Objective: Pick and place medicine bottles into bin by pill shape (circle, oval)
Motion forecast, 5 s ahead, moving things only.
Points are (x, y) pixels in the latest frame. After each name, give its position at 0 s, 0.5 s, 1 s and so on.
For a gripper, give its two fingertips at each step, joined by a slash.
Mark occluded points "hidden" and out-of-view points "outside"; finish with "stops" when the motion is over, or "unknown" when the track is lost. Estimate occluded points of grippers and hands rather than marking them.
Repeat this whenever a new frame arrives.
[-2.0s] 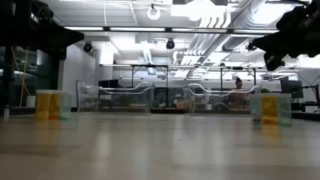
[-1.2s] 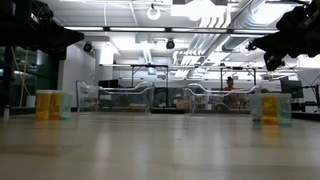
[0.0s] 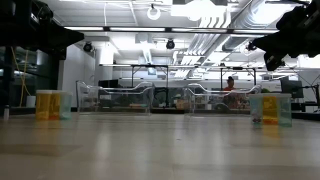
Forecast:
robot's left gripper: (84, 37)/(84, 36) (84, 37)/(84, 36) (84, 37)/(84, 36) (84, 37)/(84, 37) (84, 37)/(84, 37) (84, 37)/(84, 37) (82, 16)/(82, 15) (94, 8)/outside (61, 49)/(41, 32) (61, 67)/(41, 69) (58, 82)/(44, 87)

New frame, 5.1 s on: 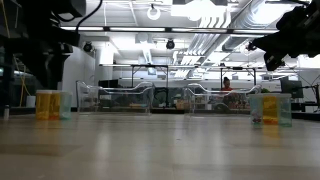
amber pill bottle: (54, 105) (54, 105) (54, 105) (54, 105) (54, 105) (54, 105) (79, 80) (110, 48) (140, 17) (149, 16) (132, 45)
robot's left gripper: (59, 83)/(47, 88) (61, 88)/(53, 90) (60, 88)/(54, 89) (60, 89)/(54, 89) (58, 96)/(52, 100) (57, 97)/(54, 99) (65, 72)/(63, 73) (127, 22)/(128, 14) (141, 15)/(139, 3) (142, 19)/(141, 7) (131, 44)/(136, 42)

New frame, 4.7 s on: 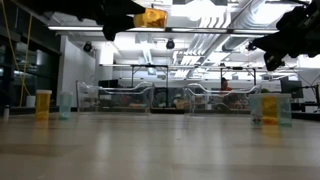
amber pill bottle: (150, 19) (121, 62) (114, 84) (110, 99) (108, 102) stops
robot's left gripper: (145, 23)/(146, 14) (113, 61)/(120, 61) (106, 89)/(113, 89) (106, 96)/(114, 98) (102, 97)/(109, 99) (104, 92)/(112, 94) (139, 47)/(147, 41) (126, 19)/(124, 6) (113, 9)/outside (113, 14)/outside (114, 15)/(108, 1)
robot's right gripper: (253, 43)/(253, 43) (253, 43)/(253, 43) (253, 43)/(253, 43) (253, 43)/(253, 43) (253, 43)/(253, 43) (253, 43)/(253, 43) (253, 43)/(253, 43) (253, 43)/(253, 43) (253, 43)/(253, 43) (251, 19)/(251, 19) (239, 32)/(236, 43)

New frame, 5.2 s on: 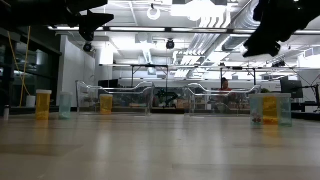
amber pill bottle: (270, 109) (270, 109) (270, 109) (270, 109) (260, 101) (242, 89) (225, 76) (219, 82) (216, 93) (213, 104) (213, 107)
white bottle cap: (270, 94) (270, 94) (270, 94) (270, 94) (261, 87) (245, 74) (229, 61) (222, 67) (217, 78) (213, 88) (212, 91)
robot's left gripper: (114, 16)/(108, 2) (114, 16)/(108, 2) (114, 16)/(108, 2) (114, 16)/(108, 2) (114, 16)/(108, 2) (114, 17)/(108, 3) (114, 24)/(111, 12) stops
robot's right gripper: (245, 49)/(245, 58) (255, 82)/(260, 86) (260, 91)/(267, 91) (264, 98)/(269, 97) (264, 102)/(269, 99) (245, 77)/(248, 78) (221, 62)/(224, 64) (209, 92)/(211, 91) (209, 100)/(211, 97) stops

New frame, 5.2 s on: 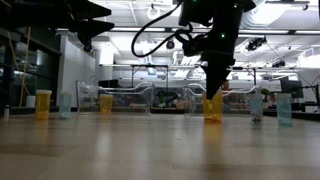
white bottle cap: (212, 91) (211, 101) (210, 118) (210, 118) (210, 118) (210, 118) (209, 118) hidden (223, 102) (194, 66) (163, 31)
robot's left gripper: (114, 25)/(111, 13) (114, 26)/(111, 15) (114, 27)/(111, 15) (114, 26)/(111, 15) (114, 27)/(111, 15) (114, 27)/(111, 15) (114, 27)/(111, 15) (114, 27)/(111, 15) (114, 27)/(111, 15) (115, 27)/(111, 12) (125, 27)/(120, 7)
robot's right gripper: (208, 98)/(211, 95) (205, 85)/(206, 83) (210, 70)/(213, 70) (210, 92)/(222, 94) (212, 105)/(225, 104) (213, 111)/(224, 110) (211, 116)/(222, 115) (219, 117)/(219, 117) (226, 102)/(226, 102) (198, 66)/(198, 66) (162, 28)/(162, 28)

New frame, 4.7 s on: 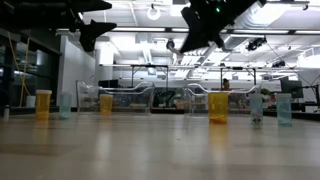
amber pill bottle: (218, 108) (218, 108) (218, 108) (218, 108) (218, 108) (218, 108) (218, 108) (218, 108) (218, 108) (214, 108) (205, 108)
white bottle cap: (175, 50) (155, 18) (153, 8) hidden hidden hidden hidden (150, 4) (150, 17) (150, 27) (150, 27)
robot's left gripper: (117, 24)/(112, 6) (136, 29)/(133, 6) (152, 21)/outside (158, 1)/outside outside outside outside (159, 3)/outside (158, 34)/(158, 18) stops
robot's right gripper: (179, 50)/(179, 50) (158, 19)/(158, 19) (156, 10)/(156, 10) outside outside outside outside (193, 26)/(195, 33) (235, 84)/(235, 84) (232, 103)/(232, 103) (216, 101)/(216, 101)

